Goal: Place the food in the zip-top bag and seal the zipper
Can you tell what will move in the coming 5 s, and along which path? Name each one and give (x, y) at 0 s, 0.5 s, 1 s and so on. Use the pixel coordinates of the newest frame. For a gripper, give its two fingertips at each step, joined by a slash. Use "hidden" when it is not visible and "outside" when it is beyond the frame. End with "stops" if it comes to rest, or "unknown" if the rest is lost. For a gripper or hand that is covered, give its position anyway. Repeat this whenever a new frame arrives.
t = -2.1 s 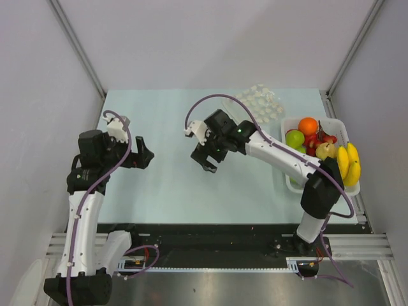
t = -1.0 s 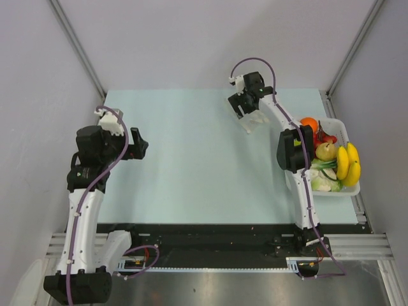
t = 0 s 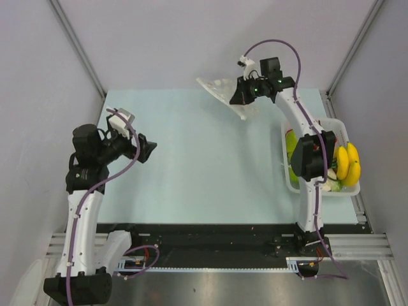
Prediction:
clear dotted zip-top bag: (232, 96) (205, 156) (205, 172) (210, 176) (192, 159) (188, 149) (189, 154) (182, 153) (184, 154) (190, 157) (184, 161)
robot's left gripper: (136, 131)/(156, 143) (182, 143)/(184, 164) (187, 156)/(183, 175) (185, 165)/(185, 165) (172, 150)/(172, 150) (176, 144)/(176, 144) (181, 145)/(181, 145) (160, 142)/(160, 142) (161, 150)/(172, 153) (170, 146)/(186, 154) (172, 150)/(172, 150)
robot's right gripper: (230, 104)/(230, 104) (202, 156)/(202, 156) (199, 165)/(199, 165) (197, 158)/(199, 158) (228, 122)/(237, 118) (203, 140)/(207, 137) (184, 144)/(187, 143) (192, 152)/(192, 152) (204, 157)/(204, 157) (194, 156)/(194, 156) (186, 156)/(186, 156)

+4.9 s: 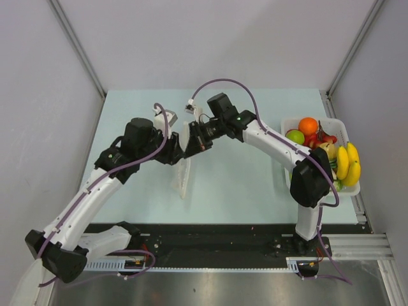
clear dotted zip-top bag: (183, 162) (188, 159) (192, 168) stops
robot's left gripper: (176, 150)/(184, 153) (169, 150)/(169, 150) (182, 159)/(182, 159) (185, 160)/(185, 160) (187, 159)/(187, 159) stops
robot's right gripper: (184, 157)/(184, 157) (202, 155)/(202, 155) (206, 163)/(206, 163) (220, 157)/(231, 152) (297, 120)/(318, 114) (350, 159)/(378, 159) (340, 170)/(362, 167) (334, 165)/(355, 160) (337, 166)/(353, 161) (336, 172)/(354, 165) (343, 165)/(364, 158)

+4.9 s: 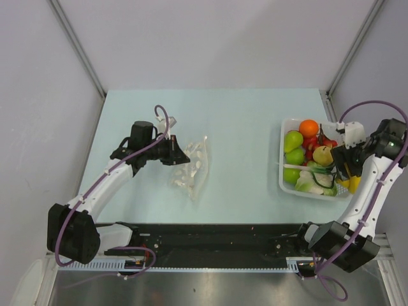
clear dotted zip-top bag: (191, 168) (191, 169) (192, 163) (197, 158) (199, 158) (201, 161) (202, 164) (200, 165) (196, 164) stops
yellow banana bunch: (348, 171) (324, 118) (236, 122) (220, 131) (209, 135) (203, 150) (202, 170) (199, 171) (195, 173) (188, 175) (189, 175)
robot's left gripper: (189, 160)/(189, 160) (190, 160)/(190, 160) (188, 154)/(188, 154) (187, 148)/(187, 148) (188, 145)/(188, 145) (191, 144)/(191, 144) (189, 148)/(189, 148) (188, 152)/(188, 152) (188, 152)/(188, 152) (182, 149)/(182, 149) (188, 150)/(188, 150)
robot's right gripper: (340, 176)/(360, 169) (317, 126)/(337, 118) (232, 125)/(242, 118) (207, 144)/(219, 139) (200, 134)/(215, 133) (191, 147)/(207, 144) (204, 147)/(219, 134) (206, 157)/(216, 153) (196, 150)/(199, 148) (203, 138)/(203, 138) (216, 131)/(225, 122)

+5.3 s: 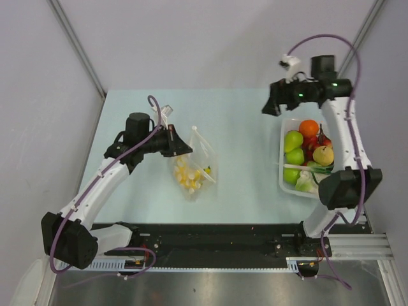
orange: (309, 129) (309, 129) (309, 129) (310, 125) (312, 121) (311, 118) (314, 118) (313, 126) (310, 136) (309, 140) (306, 147)
robot's right gripper: (263, 111)/(278, 102) (309, 126)/(329, 124) (302, 127)/(322, 128) (300, 127)/(316, 129) (305, 121)/(320, 124) (281, 109)/(295, 108) (309, 109)/(325, 110) (303, 134)/(319, 134) (301, 136)/(321, 135) (305, 127)/(325, 123) (297, 141)/(315, 135)

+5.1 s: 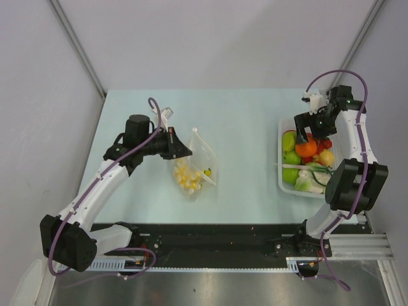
yellow banana bunch: (190, 176) (190, 176) (190, 176) (190, 177) (192, 179) (196, 180) stops
orange: (306, 148) (301, 155) (300, 156) (294, 143) (241, 131) (213, 153) (200, 164) stops
green pear: (291, 141) (291, 141) (291, 141) (291, 141) (291, 141) (291, 141) (291, 141) (291, 141) (291, 141) (282, 133) (245, 135)
robot's right gripper: (297, 143)/(316, 137) (296, 148)/(314, 141) (291, 160)/(307, 152) (292, 153)/(304, 148) (239, 134)/(246, 126) (204, 158)/(209, 148) (224, 140)/(236, 126) (285, 135)/(305, 131) (283, 144)/(302, 142) (286, 143)/(301, 143) (231, 140)/(239, 130)

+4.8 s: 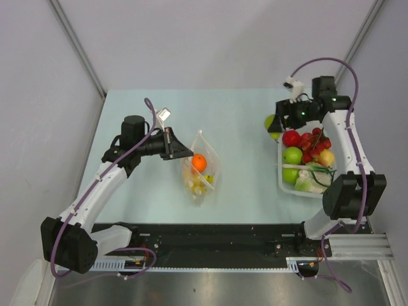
green pear: (274, 126) (207, 147) (202, 171) (196, 172) (192, 174) stops
robot's left gripper: (193, 153)/(193, 153) (193, 152)/(193, 152) (194, 152)/(194, 152) (193, 155)/(193, 155) (192, 159)/(192, 159) (192, 159)/(192, 159) (192, 159)/(192, 159) (191, 158)/(191, 158) (190, 160)/(190, 160) stops
robot's right gripper: (269, 130)/(281, 126) (206, 155)/(212, 144) (200, 158)/(209, 144) (293, 134)/(309, 127) (313, 158)/(332, 149) (309, 148)/(323, 146) (292, 137)/(301, 134) (299, 149)/(307, 146) (326, 150)/(336, 150) (330, 155)/(341, 154) (315, 149)/(333, 147)

